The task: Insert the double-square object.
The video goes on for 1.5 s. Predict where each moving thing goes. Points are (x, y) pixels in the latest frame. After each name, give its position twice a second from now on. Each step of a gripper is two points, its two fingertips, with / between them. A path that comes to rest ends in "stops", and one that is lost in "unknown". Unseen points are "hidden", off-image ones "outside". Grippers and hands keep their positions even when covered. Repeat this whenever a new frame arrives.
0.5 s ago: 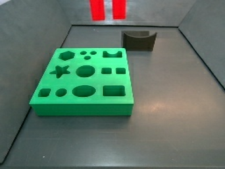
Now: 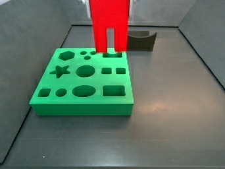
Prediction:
red double-square peg: (110, 23) (110, 42) (113, 52) (116, 62)
robot gripper: (89, 18)/(130, 16) (94, 40)/(126, 40) (98, 50)/(129, 50) (102, 61)/(131, 62)

